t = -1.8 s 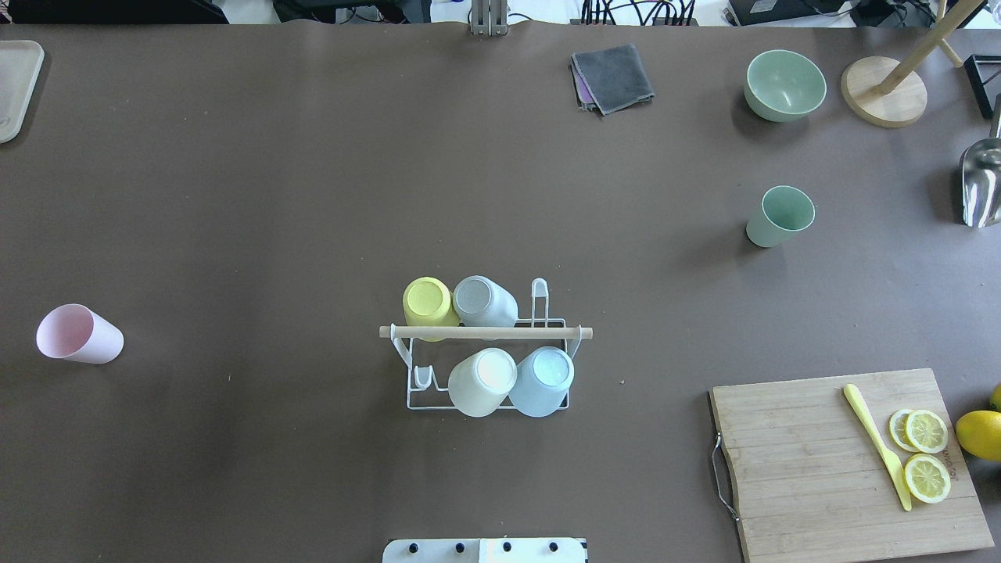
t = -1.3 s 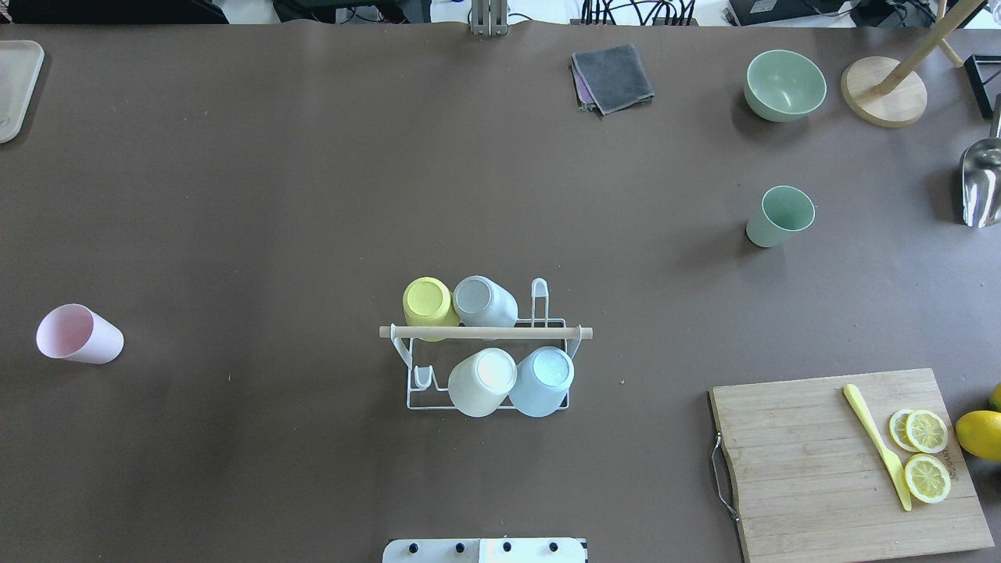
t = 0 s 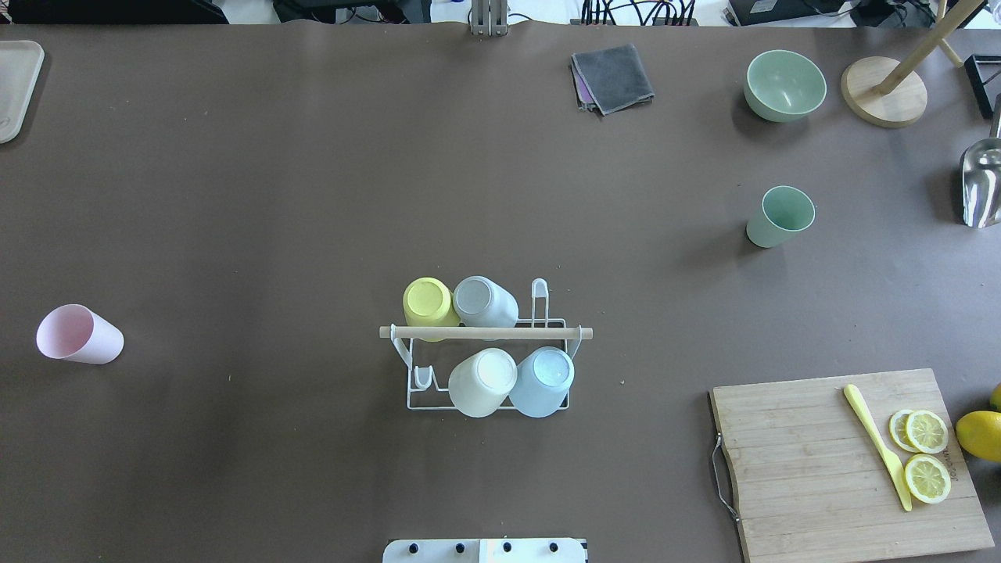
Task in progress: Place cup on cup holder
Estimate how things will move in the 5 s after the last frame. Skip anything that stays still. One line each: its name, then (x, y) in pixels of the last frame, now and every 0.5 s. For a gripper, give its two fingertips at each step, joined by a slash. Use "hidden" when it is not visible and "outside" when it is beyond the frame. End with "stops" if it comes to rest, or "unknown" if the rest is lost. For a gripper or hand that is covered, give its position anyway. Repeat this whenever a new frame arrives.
robot's left gripper: outside outside outside outside outside outside/(33, 202) (15, 208)/(72, 224) (65, 251)/(117, 266) (73, 282)/(125, 296) (82, 310)/(134, 323) (80, 326)/(134, 339)
robot's right gripper: outside (944, 192)/outside (858, 180)/(917, 148) (791, 195)/(839, 147) (784, 180)/(809, 124) (754, 188)/(767, 134) (738, 210)/(742, 159) (745, 223)/(741, 174) (752, 225)/(744, 177) (758, 226)/(751, 178) (771, 232)/(764, 184)

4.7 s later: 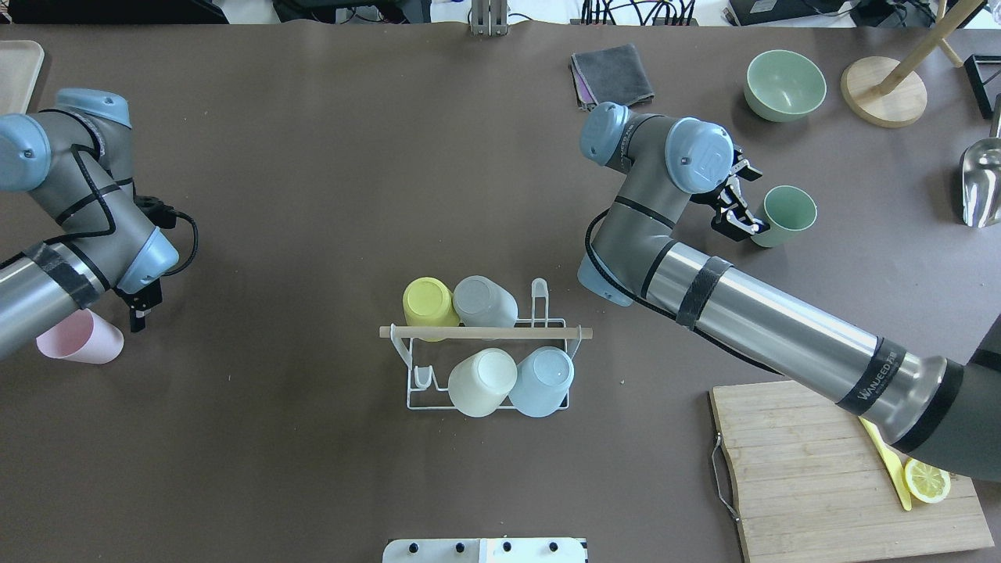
pink cup: (80, 335) (81, 339) (81, 340) (75, 330) (61, 307) (47, 284) (59, 255) (120, 215) (181, 175) (255, 151) (318, 145)
green cup: (782, 216) (789, 214) (790, 214) (792, 215) (797, 215) (802, 215) (814, 209) (839, 191) (864, 173) hidden hidden
robot's left gripper: (82, 317)/(135, 331) (79, 329)/(133, 343) (74, 336)/(127, 352) (68, 339)/(118, 356) (63, 344)/(101, 356) (42, 316)/(78, 329) (39, 247)/(74, 264) (67, 179)/(99, 207) (156, 143)/(187, 173) (270, 134)/(303, 161) (322, 118)/(352, 141)
robot's right gripper: (761, 227)/(754, 179) (775, 234)/(767, 186) (784, 240)/(776, 192) (789, 247)/(781, 199) (792, 249)/(783, 200) (801, 253)/(792, 204) (806, 254)/(796, 206) (817, 243)/(809, 206) (854, 210)/(846, 171) (870, 185)/(863, 143) (832, 174)/(832, 132)

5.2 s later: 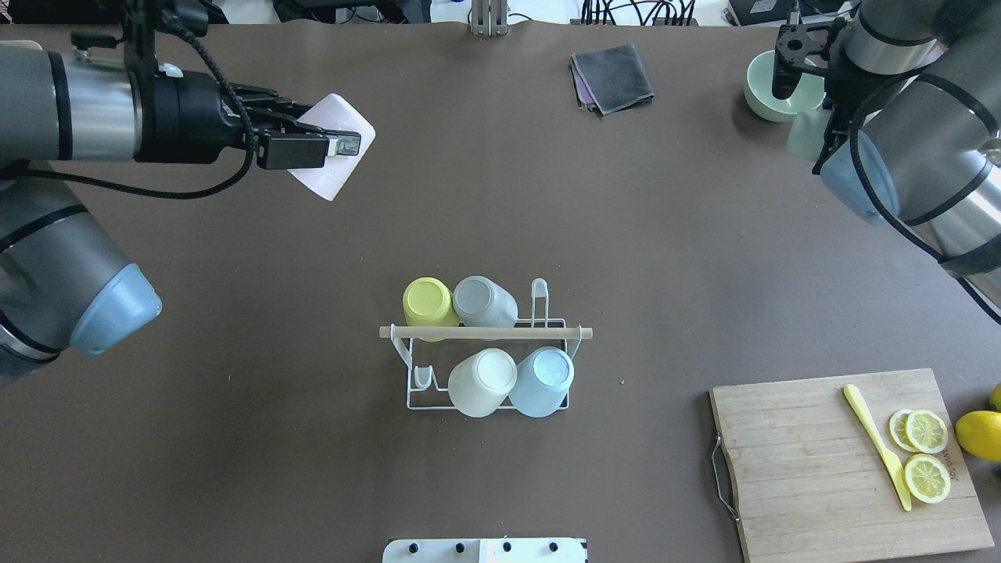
pink cup: (330, 147) (309, 184) (368, 273) (401, 328) (409, 339) (417, 342) (416, 349) (419, 350) (422, 349) (422, 351) (422, 363)
green cup: (816, 135) (769, 135) (695, 143) (594, 193) (543, 230) (520, 250) (524, 264) (528, 262) (530, 255) (529, 260) (531, 266)
robot's left gripper: (333, 123)/(359, 148) (318, 160)/(335, 197) (388, 248)/(415, 292) (397, 303)/(432, 349) (412, 305)/(449, 348) (414, 310)/(450, 351) (413, 318)/(447, 358) stops
robot's right gripper: (808, 172)/(811, 132) (735, 171)/(747, 132) (655, 165)/(675, 129) (540, 212)/(569, 180) (499, 246)/(531, 214) (481, 270)/(514, 239) (488, 288)/(520, 255) (490, 278)/(522, 244) (497, 277)/(530, 244) (495, 278)/(528, 247) (495, 286)/(528, 254)

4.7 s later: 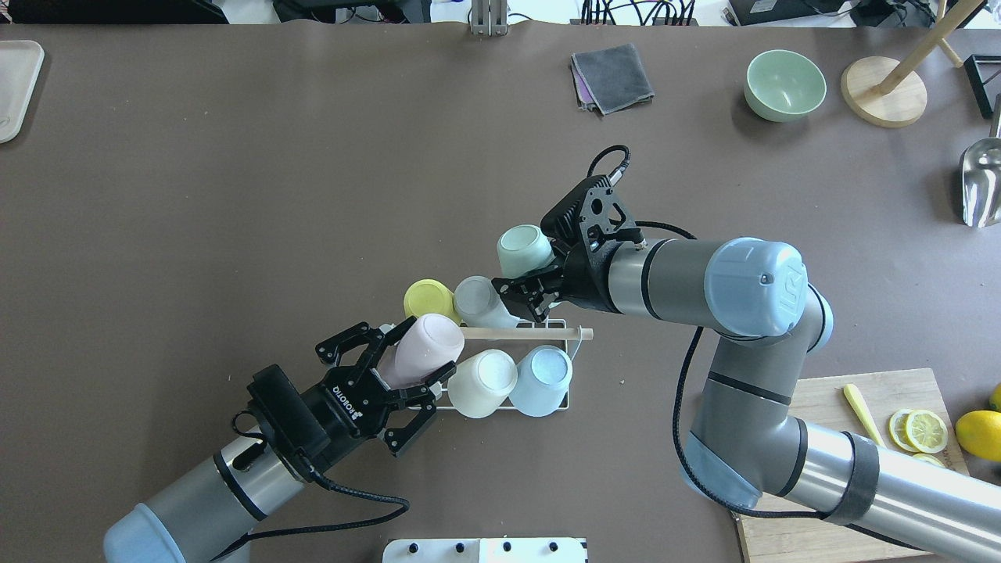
pink cup: (422, 352) (422, 368) (424, 373) stops
green cup: (527, 261) (533, 268) (538, 281) (544, 295) stops
robot's left gripper: (419, 321)/(454, 361) (417, 322)/(453, 364) (395, 308)/(444, 368) (389, 273)/(438, 338) (374, 219)/(415, 275) (311, 214)/(349, 258) (242, 229)/(286, 262) (82, 218)/(139, 231) outside/(24, 244) outside outside
robot's right gripper: (494, 281)/(526, 249) (497, 290)/(530, 257) (500, 300)/(542, 257) (505, 298)/(548, 256) (539, 263)/(588, 223) (631, 198)/(687, 162) (738, 150)/(803, 124) (834, 152)/(905, 140) (966, 177)/outside outside outside

